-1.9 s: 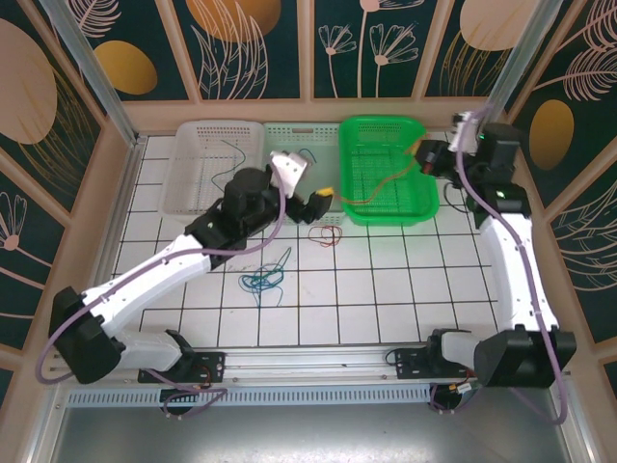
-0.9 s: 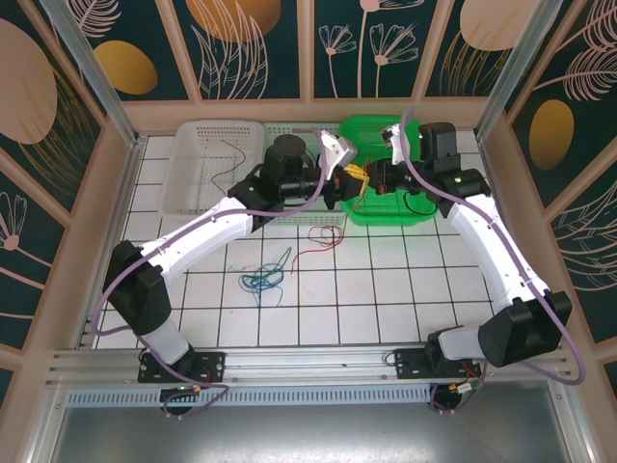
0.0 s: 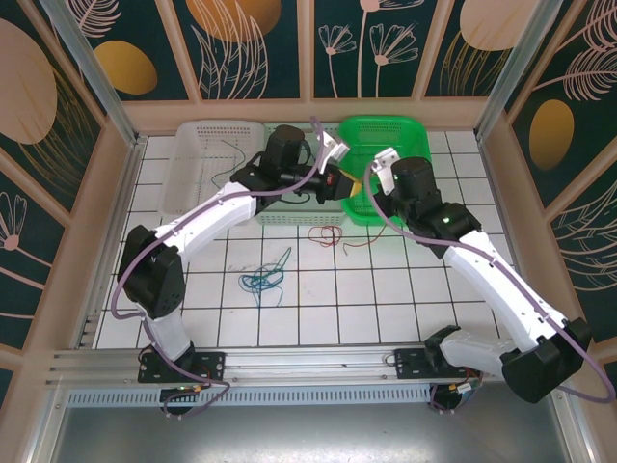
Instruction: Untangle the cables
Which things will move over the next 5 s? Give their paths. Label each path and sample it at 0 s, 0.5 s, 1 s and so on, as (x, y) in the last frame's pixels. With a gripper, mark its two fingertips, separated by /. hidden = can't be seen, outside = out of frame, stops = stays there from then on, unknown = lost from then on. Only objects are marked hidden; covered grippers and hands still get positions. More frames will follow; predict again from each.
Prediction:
long red cable: (371, 218) (363, 228) (374, 214) (384, 200) (378, 195) (394, 177) (409, 162) (389, 176) (383, 174) (377, 176) (377, 176)
robot's left gripper: (358, 185)/(358, 185) (353, 177)/(353, 177) (348, 178)/(349, 178) (308, 147)/(328, 157) (320, 145)/(338, 159) (312, 156)/(333, 171) (310, 160)/(331, 175) (302, 171)/(326, 185) (299, 207)/(319, 215) (304, 216)/(319, 223) (317, 239)/(332, 248)
robot's right gripper: (386, 183)/(386, 183) (374, 196)/(374, 196) (372, 199)/(372, 199) (399, 183)/(400, 183) (391, 156)/(391, 156) (454, 128)/(454, 128) (434, 138)/(434, 138) (404, 158)/(413, 159) (403, 145)/(424, 147) (398, 143)/(419, 146) (403, 175)/(425, 178)

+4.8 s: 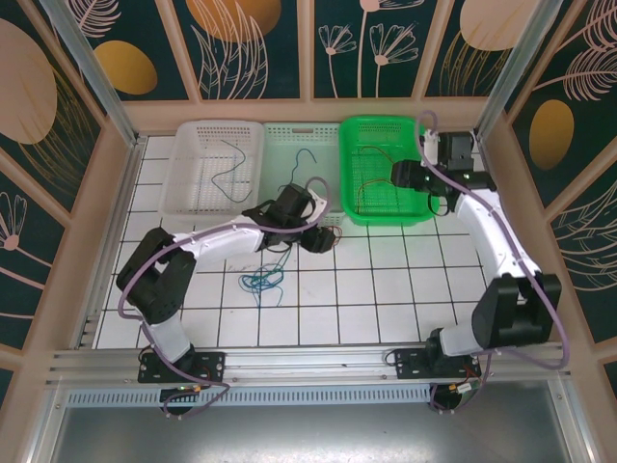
coiled red cable: (326, 235) (326, 235) (326, 235) (333, 240) (343, 246) (350, 246) (353, 240) (357, 235) (361, 229) (366, 222) (369, 210)
robot's left gripper: (316, 230)/(330, 239) (312, 241)/(327, 251) (316, 236)/(328, 244) (328, 240)/(328, 240) (338, 251)/(338, 252) (343, 242)/(343, 242) (345, 237)/(345, 237) (354, 236)/(354, 236) (354, 242)/(354, 243) (361, 249)/(362, 249) (342, 233)/(363, 254)
robot's right gripper: (396, 172)/(417, 174) (406, 179)/(428, 183) (407, 182)/(429, 187) (409, 188)/(432, 193) (400, 213)/(414, 219) (378, 229)/(390, 237) (364, 220)/(372, 231) (357, 219)/(364, 230) (369, 203)/(371, 206) (373, 197)/(373, 197) (382, 176)/(383, 176)

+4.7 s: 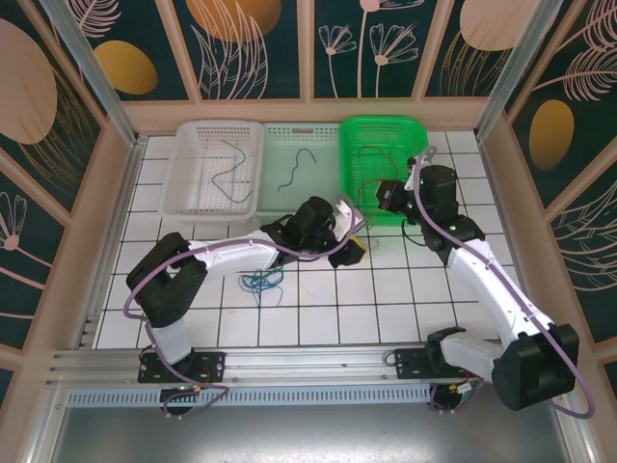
coiled red cable: (367, 220) (370, 204) (373, 194) (376, 188) (379, 181) (383, 172) (387, 169) (385, 183) (383, 197) (384, 193) (385, 185)
robot's left gripper: (360, 244)/(365, 252) (334, 228)/(358, 247) (345, 215)/(370, 225) (349, 208)/(376, 213) (369, 213)/(369, 214) (370, 218)/(376, 221) (364, 195)/(387, 210) (347, 195)/(371, 212) (360, 211)/(374, 226) (364, 217)/(376, 232) (363, 217)/(375, 232)
robot's right gripper: (380, 186)/(380, 186) (382, 172)/(382, 172) (383, 166)/(383, 166) (387, 152)/(387, 152) (392, 138)/(392, 138) (397, 126)/(398, 126) (408, 111)/(409, 111) (402, 126)/(402, 126) (389, 170)/(389, 170) (382, 209)/(382, 209) (387, 189)/(387, 189)

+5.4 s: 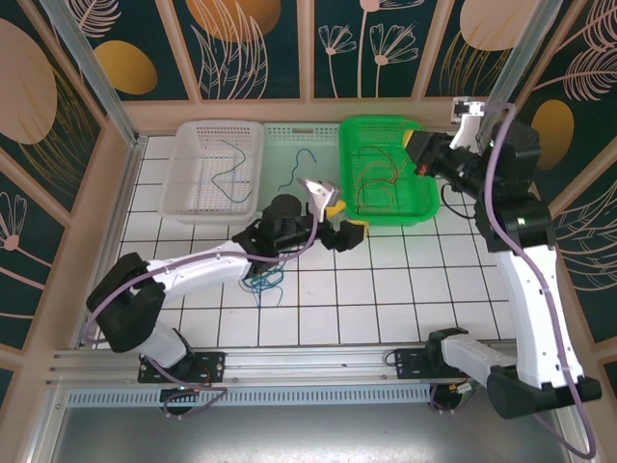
coiled red cable: (386, 178) (398, 186) (397, 190) stops
green cable: (268, 274) (268, 274) (268, 274) (268, 274) (272, 272) (291, 262) (304, 255) (306, 252) (306, 251) (303, 252) (299, 254)
blue cable: (261, 284) (261, 284) (261, 284) (261, 284) (265, 283) (284, 277) (297, 274) (300, 273) (305, 273) (311, 274) (317, 275)
robot's left gripper: (345, 205)/(366, 223) (285, 201)/(318, 210) (252, 224)/(285, 223) (271, 244)/(292, 249) (285, 253)/(288, 254) (309, 234)/(310, 234) (317, 228)/(317, 228) (320, 225)/(320, 225) (314, 218)/(314, 218) (294, 215)/(295, 215) (271, 224)/(271, 224)
robot's right gripper: (407, 134)/(407, 134) (409, 153)/(409, 153) (385, 159)/(406, 169) (380, 144)/(399, 150) (383, 157)/(400, 165) (377, 173)/(390, 176) (338, 244)/(349, 243) (318, 255)/(328, 253) (325, 262)/(326, 262) (338, 273)/(338, 273) (344, 276)/(344, 276)

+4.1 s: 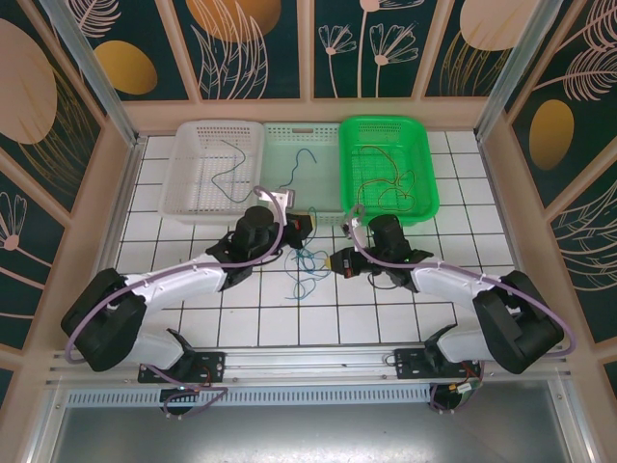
green cable: (306, 251) (302, 253) (298, 255) (300, 263) (303, 269) (302, 268) (301, 267) (299, 266) (298, 262) (307, 261) (313, 262)
blue cable: (307, 273) (312, 274) (318, 275) (317, 286) (314, 296) (313, 295) (311, 293) (308, 291) (305, 287) (321, 283) (327, 285)
robot's left gripper: (312, 216)/(312, 216) (288, 215)/(288, 215) (269, 227)/(269, 227) (279, 236)/(280, 236) (289, 233)/(289, 233) (291, 230)/(291, 230) (292, 227)/(293, 227) (285, 226)/(287, 226) (285, 227)/(286, 227) (257, 223)/(260, 223) (240, 225)/(251, 224)
robot's right gripper: (327, 262)/(327, 262) (340, 275)/(340, 275) (344, 276)/(344, 276) (335, 266)/(351, 264) (327, 260)/(339, 258) (310, 272)/(322, 267) (306, 274)/(312, 270) (311, 273)/(317, 270) (312, 270)/(313, 269) (332, 267)/(333, 267) (340, 271)/(340, 271)

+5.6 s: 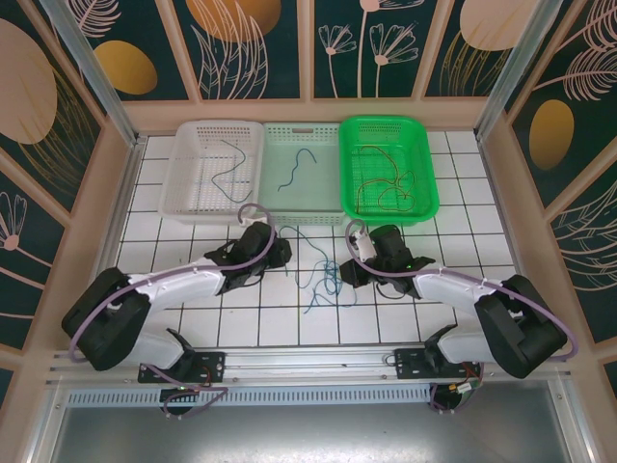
green cable: (314, 262) (314, 262) (297, 250) (284, 239) (293, 237) (305, 238) (319, 250) (318, 240) (311, 228) (303, 219) (302, 223)
blue cable: (328, 286) (328, 286) (309, 275) (296, 267) (304, 268) (319, 272) (338, 277) (337, 274) (333, 269) (325, 266) (319, 271)
robot's left gripper: (273, 250)/(286, 248) (286, 254)/(287, 254) (263, 232)/(263, 232) (262, 225)/(262, 225) (275, 219)/(276, 219) (268, 222)/(268, 222) (249, 225)/(249, 225) (204, 198)/(246, 199) (246, 208)/(270, 200) (281, 208)/(295, 196) (294, 209)/(304, 198)
robot's right gripper: (340, 271)/(343, 270) (340, 271)/(343, 270) (347, 273)/(350, 272) (330, 245)/(347, 241) (297, 242)/(313, 233) (311, 240)/(311, 240) (337, 245)/(337, 245) (331, 239)/(331, 239) (323, 234)/(324, 234) (311, 225)/(312, 225) (305, 229)/(306, 228)

